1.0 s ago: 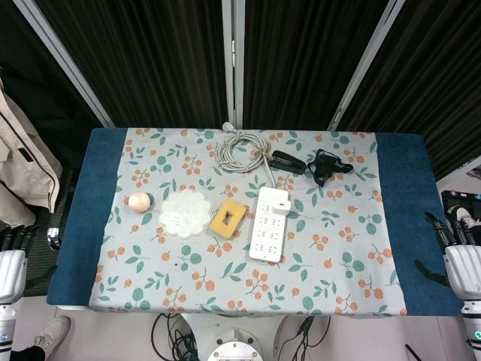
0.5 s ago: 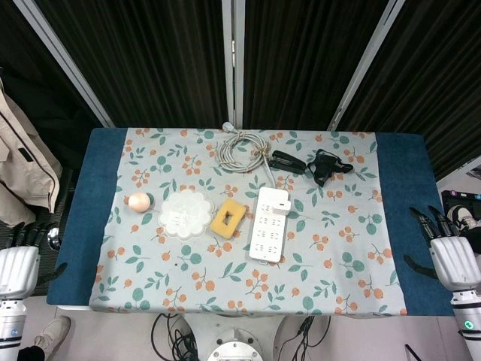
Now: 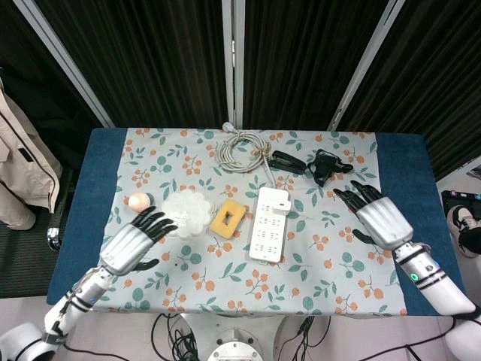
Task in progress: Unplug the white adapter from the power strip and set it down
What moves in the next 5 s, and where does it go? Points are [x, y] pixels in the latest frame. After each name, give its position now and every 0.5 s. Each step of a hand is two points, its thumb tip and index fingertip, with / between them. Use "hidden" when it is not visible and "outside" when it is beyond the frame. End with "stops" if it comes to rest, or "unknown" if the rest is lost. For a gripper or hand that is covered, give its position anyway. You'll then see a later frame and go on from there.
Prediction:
white adapter: [281, 207] [281, 207] [281, 207] [281, 207] hidden hidden hidden hidden hidden [283, 200] [262, 195]
left robot hand: [159, 261]/[177, 227] [224, 272]/[255, 250] [238, 271]/[268, 251] [241, 272]/[270, 251] [241, 271]/[269, 251] [242, 271]/[269, 250] [242, 270]/[268, 248] [242, 269]/[269, 246] [242, 266]/[267, 243] [225, 256]/[249, 230] [177, 237]/[192, 203]
right robot hand: [352, 231]/[334, 190] [289, 208]/[272, 189] [282, 209]/[262, 191] [279, 212]/[261, 199] [281, 213]/[268, 203] [285, 212]/[271, 201] [289, 211]/[276, 201] [293, 211]/[280, 200] [296, 209]/[283, 198] [288, 207]/[274, 193] [269, 203]/[255, 184]

